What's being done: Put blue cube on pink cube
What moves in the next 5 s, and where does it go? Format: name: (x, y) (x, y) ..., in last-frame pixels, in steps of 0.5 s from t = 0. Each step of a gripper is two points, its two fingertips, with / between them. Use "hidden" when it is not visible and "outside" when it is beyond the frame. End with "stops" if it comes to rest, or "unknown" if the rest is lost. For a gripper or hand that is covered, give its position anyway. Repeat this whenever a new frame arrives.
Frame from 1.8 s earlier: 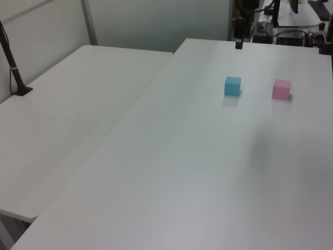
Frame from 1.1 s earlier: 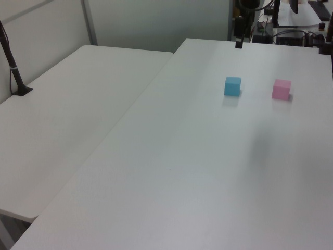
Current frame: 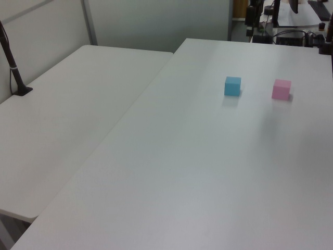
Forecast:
blue cube: (233, 86) (233, 86) (233, 86) (233, 86) (233, 86) (233, 86) (233, 86) (233, 86) (232, 84) (235, 65) (235, 52)
gripper: (256, 28)/(250, 36) (257, 29)/(252, 37) (248, 35)/(243, 43) (240, 47)/(235, 56) (240, 67)/(236, 77) (240, 74)/(236, 84) (238, 78)/(235, 89) (233, 83)/(231, 91) (232, 82)/(230, 89) (234, 64)/(232, 70) (235, 46)/(233, 52)

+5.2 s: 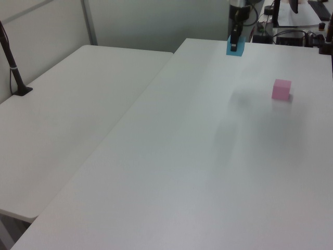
blue cube: (236, 46) (254, 43) (283, 45) (289, 55) (290, 67) (285, 73) (285, 75) stops
gripper: (236, 45)/(234, 51) (254, 43)/(252, 49) (282, 44)/(281, 51) (287, 55)/(287, 61) (289, 65)/(289, 72) (285, 72)/(284, 79) (285, 73)/(283, 80) (285, 74)/(283, 81) (283, 67)/(280, 76) (283, 48)/(280, 56) (274, 25)/(270, 34)

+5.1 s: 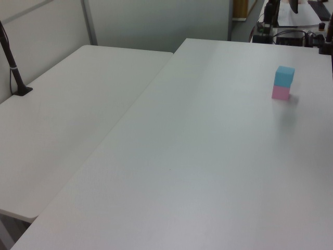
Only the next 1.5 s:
gripper: (271, 25)/(266, 34) (262, 27)/(256, 36) (251, 32)/(245, 41) (250, 33)/(244, 42)

